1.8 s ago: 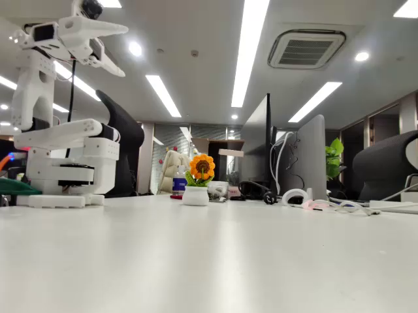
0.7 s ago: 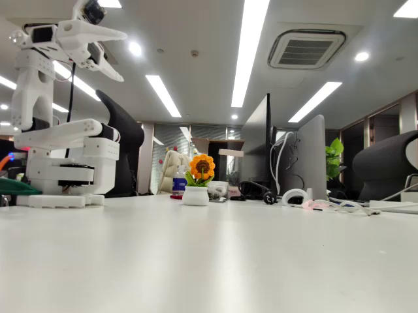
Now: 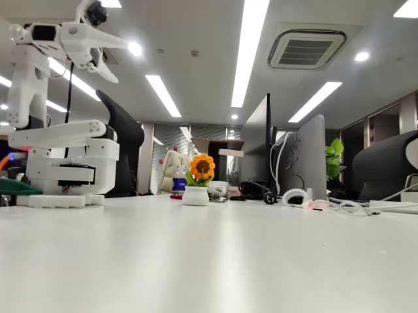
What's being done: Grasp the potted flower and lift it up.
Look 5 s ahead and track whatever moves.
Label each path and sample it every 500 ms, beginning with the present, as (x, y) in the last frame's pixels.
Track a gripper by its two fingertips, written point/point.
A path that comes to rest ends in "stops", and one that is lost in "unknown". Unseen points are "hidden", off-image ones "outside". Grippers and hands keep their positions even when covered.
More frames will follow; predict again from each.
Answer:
gripper: (126, 48)/(124, 102) (127, 52)/(123, 104) (127, 55)/(121, 107) (126, 58)/(118, 109) (155, 69)/(133, 112) (185, 99)/(147, 126) (203, 125)/(163, 141) (206, 145)/(164, 154) (205, 159)/(162, 164) (206, 169)/(163, 172) (206, 169)/(163, 172)

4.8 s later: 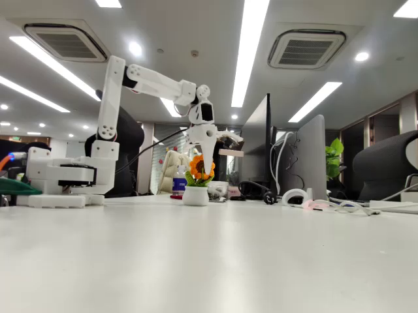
crocheted sunflower in white pot: (198, 181) (199, 181) (200, 181) (201, 181) (201, 171) (197, 140) (178, 100) (159, 76) (141, 57) (129, 48) (129, 39)
gripper: (206, 169)/(163, 172) (206, 171)/(170, 174) (205, 175)/(186, 177) (204, 174)/(203, 174) (205, 168)/(205, 168) (199, 130)/(198, 131) (173, 85)/(172, 86) (155, 68)/(154, 69) (137, 49)/(137, 50) (120, 44)/(120, 45) (121, 34)/(121, 35)

